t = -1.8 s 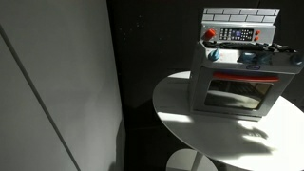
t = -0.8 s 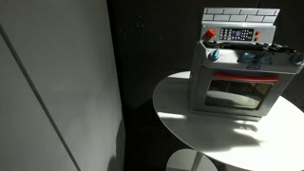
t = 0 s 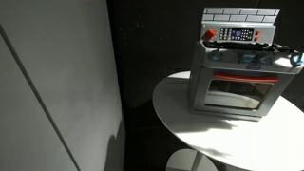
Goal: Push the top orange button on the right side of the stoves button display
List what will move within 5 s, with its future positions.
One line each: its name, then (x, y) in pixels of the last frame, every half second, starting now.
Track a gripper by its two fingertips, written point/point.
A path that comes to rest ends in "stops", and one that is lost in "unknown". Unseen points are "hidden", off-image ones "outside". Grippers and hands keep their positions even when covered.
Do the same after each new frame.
black robot gripper: outside (288, 25)/(302, 27) (278, 28)/(302, 29) (278, 28)/(301, 29) (276, 27)/(300, 29) (273, 29)/(298, 31) (270, 31)/(295, 32) (266, 32)/(291, 33) (264, 32)/(289, 34) (263, 33)/(287, 35) (262, 33)/(286, 35)

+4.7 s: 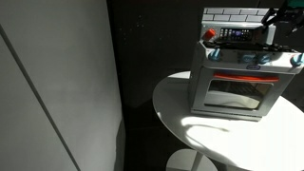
black robot gripper: (263, 33)/(287, 35) (261, 33)/(286, 35) (260, 33)/(285, 36) (259, 33)/(283, 36) (259, 33)/(282, 36) (259, 33)/(282, 36) (264, 33)/(286, 36) (277, 33)/(295, 35) (290, 33)/(302, 34) outside outside

